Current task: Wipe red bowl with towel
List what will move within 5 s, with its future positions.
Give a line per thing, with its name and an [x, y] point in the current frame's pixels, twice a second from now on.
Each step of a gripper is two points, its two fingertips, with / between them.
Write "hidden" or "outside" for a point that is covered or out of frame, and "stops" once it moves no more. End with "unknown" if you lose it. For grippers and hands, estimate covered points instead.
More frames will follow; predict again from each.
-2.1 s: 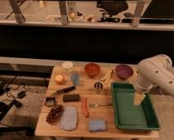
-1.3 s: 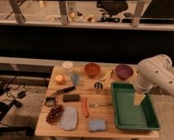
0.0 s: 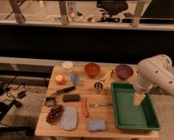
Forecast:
robot's right gripper: [136, 103]/[131, 83] [136, 103]/[131, 83] [136, 103]/[131, 83] [132, 105]/[126, 85] [128, 106]/[121, 86] [128, 106]/[121, 86] [128, 106]/[121, 86] [127, 108]/[119, 88] [116, 118]/[105, 96] [103, 121]/[92, 101] [91, 125]/[79, 105]

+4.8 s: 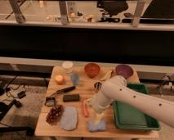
robot's right gripper: [95, 123]/[84, 103] [90, 125]/[79, 105] [93, 127]/[82, 106] [87, 126]/[77, 107] [82, 124]/[72, 106] [77, 126]/[66, 109] [75, 128]/[63, 112] [73, 128]/[62, 111] [76, 126]/[65, 110] [77, 126]/[66, 110] [74, 124]/[67, 112]

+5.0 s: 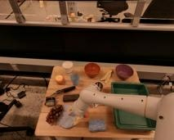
grey-blue towel: [68, 117] [66, 116] [67, 117] [70, 116] [73, 115] [72, 111] [74, 106] [76, 105] [76, 104] [76, 97] [78, 89]
robot's right gripper: [74, 124]/[67, 112] [72, 121]/[69, 116] [73, 120]/[70, 115] [75, 118]/[72, 113] [77, 114]/[74, 109] [77, 108]/[74, 103] [78, 102]/[75, 97] [80, 101]/[77, 96] [80, 101]/[76, 96] [80, 93]/[77, 88] [82, 82]/[79, 77]

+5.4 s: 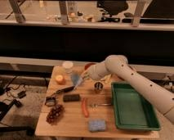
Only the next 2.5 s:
grey-blue towel: [79, 82] [79, 82] [80, 77] [84, 73] [88, 69] [88, 69]
robot's right gripper: [83, 80]/[80, 75] [83, 80]/[80, 75] [83, 74]/[81, 69] [87, 68]/[85, 63] [89, 67]/[88, 62] [90, 67]/[88, 63]

